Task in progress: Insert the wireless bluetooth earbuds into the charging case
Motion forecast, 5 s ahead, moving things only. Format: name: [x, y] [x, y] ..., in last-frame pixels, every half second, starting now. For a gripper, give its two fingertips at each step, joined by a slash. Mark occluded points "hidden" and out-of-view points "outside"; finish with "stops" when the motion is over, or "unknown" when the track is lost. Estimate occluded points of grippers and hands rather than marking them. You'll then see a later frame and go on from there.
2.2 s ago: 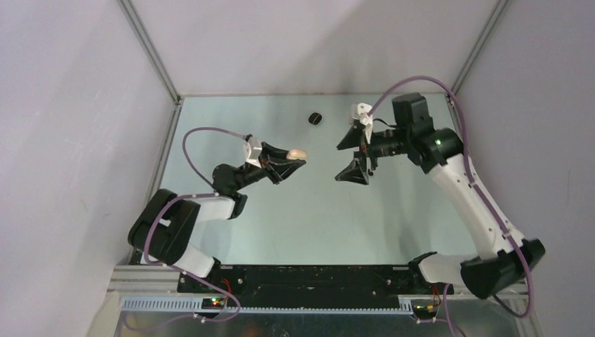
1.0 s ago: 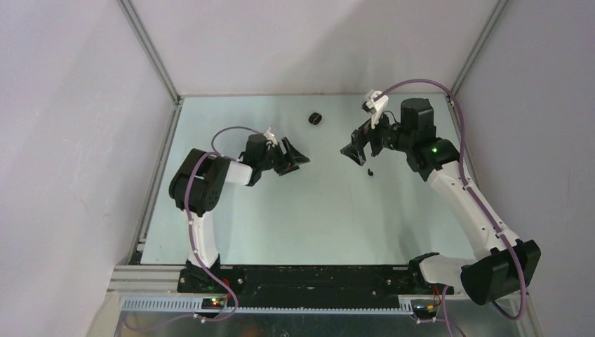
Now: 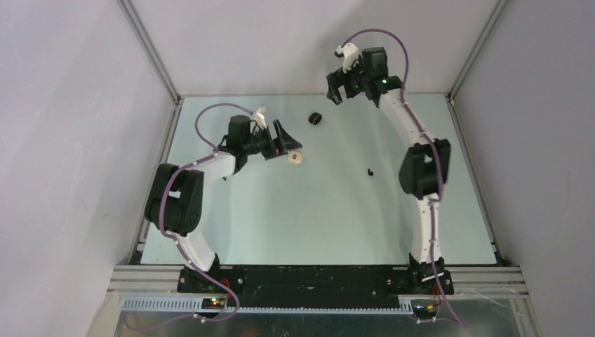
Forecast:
black charging case: [315, 118] [315, 118] [315, 118] hidden hidden [315, 118] [315, 118] hidden hidden hidden [330, 120]
robot's left gripper: [287, 151]/[301, 145] [263, 126]/[276, 124] [254, 125]/[268, 123] [245, 122]/[259, 120] [245, 119]/[258, 117] [245, 118]/[257, 116] [243, 117]/[255, 115] [238, 116]/[249, 113] stops
robot's right gripper: [328, 96]/[346, 83] [316, 125]/[326, 106] [312, 123]/[319, 103] [312, 124]/[314, 107] [312, 126]/[312, 114] [318, 132]/[318, 121] [311, 116]/[319, 102] [292, 105]/[301, 86] [307, 107]/[316, 89] [320, 112]/[331, 96] [326, 125]/[338, 111]

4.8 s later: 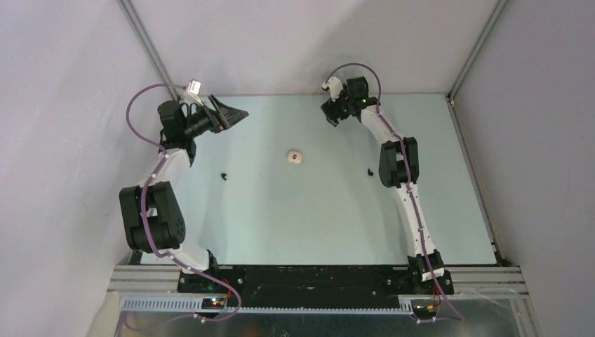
black charging case: [331, 117] [329, 126] [321, 125] [320, 125] [323, 128] [326, 141] [330, 165] [334, 183] [334, 183] [332, 186] [329, 188]
robot's left gripper: [237, 117]/[247, 113] [237, 117]/[247, 113] [237, 117]/[246, 113] [235, 115]/[245, 111] [235, 114]/[244, 110] [236, 116]/[245, 112] [231, 120]/[245, 121] [230, 130]/[246, 133] [230, 135]/[246, 141] [233, 136]/[250, 143] [237, 137]/[253, 145]
robot's right gripper: [327, 120]/[340, 106] [324, 129]/[335, 116] [316, 128]/[326, 114] [318, 128]/[326, 114] [321, 128]/[326, 119] [318, 145]/[323, 135] [333, 187]/[340, 179] [330, 191]/[346, 177] [343, 175]/[359, 162] [336, 178]/[351, 159] [337, 196]/[347, 178]

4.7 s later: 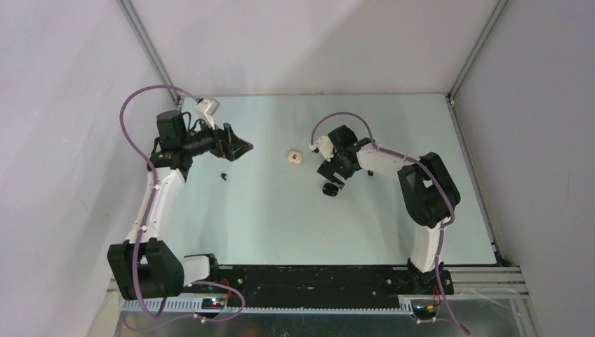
robot's left gripper: [236, 137]/[253, 145] [237, 137]/[254, 146] [239, 137]/[255, 146] [243, 138]/[258, 148] [250, 141]/[265, 152] [251, 141]/[265, 153] [252, 142]/[266, 154] [253, 142]/[268, 154] [257, 143]/[271, 156] [274, 153]/[288, 165] [287, 163]/[298, 175]
robot's right gripper: [338, 184]/[350, 165] [332, 200]/[342, 181] [327, 188]/[338, 168] [328, 190]/[337, 175] [330, 175]/[336, 167] [329, 182]/[334, 176] [329, 185]/[334, 179] [328, 187]/[332, 183] [326, 191]/[328, 190] [332, 178]/[332, 178] [331, 188]/[334, 174]

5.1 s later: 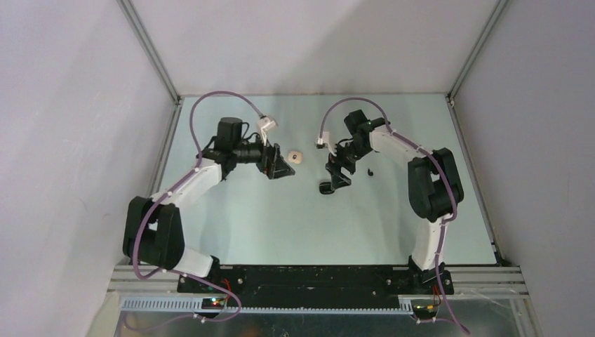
black charging case: [326, 188] [326, 188] [329, 177] [333, 163] hidden hidden hidden [328, 163] [330, 173] [331, 187] [330, 186]
robot's left gripper: [284, 159]/[295, 171] [283, 159]/[293, 171] [280, 158]/[293, 167] [293, 133]/[304, 137] [315, 147]/[324, 150] [322, 157]/[328, 159] [326, 161]/[328, 162] [326, 164]/[327, 166] [328, 177]/[328, 181] [328, 188]/[328, 192] [327, 186]/[327, 190]
robot's right gripper: [332, 188]/[333, 171] [331, 199]/[326, 181] [328, 190]/[327, 180] [327, 153]/[331, 140] [325, 159]/[330, 146] [323, 161]/[328, 149] [324, 163]/[328, 151] [339, 164]/[348, 135] [339, 179]/[340, 157] [337, 188]/[336, 171] [334, 191]/[333, 181]

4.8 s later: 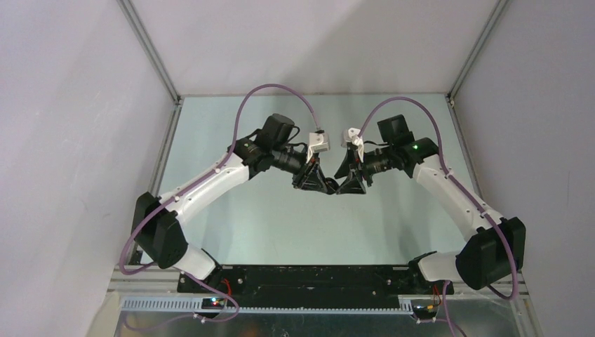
black charging case: [330, 186] [330, 185] [330, 183] [325, 173] stops
robot's right gripper: [335, 192]/[334, 178] [333, 189]/[332, 186] [336, 184]/[336, 182] [330, 176]/[329, 173] [327, 178]/[327, 175] [329, 176]/[329, 173] [330, 177]/[330, 174] [329, 178]/[329, 175] [331, 178]/[330, 173] [339, 171]/[339, 163] [353, 170]/[358, 148]

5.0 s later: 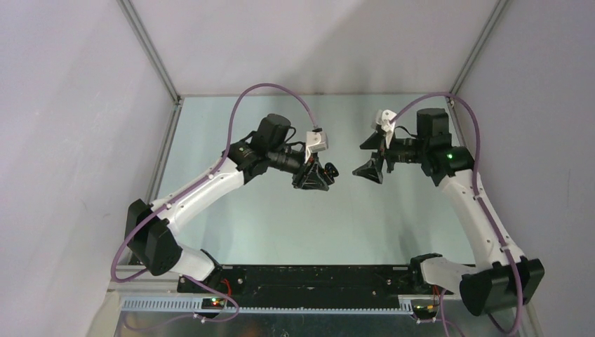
robot's right gripper: [353, 171]/[360, 147] [375, 175]/[384, 162] [378, 178]/[379, 163] [375, 179]/[374, 166] [377, 167]/[378, 155] [373, 172]/[372, 161] [370, 179]/[369, 169] [372, 185]/[371, 175] [365, 184]/[364, 178] [360, 179]/[360, 172] [365, 174]/[365, 167]

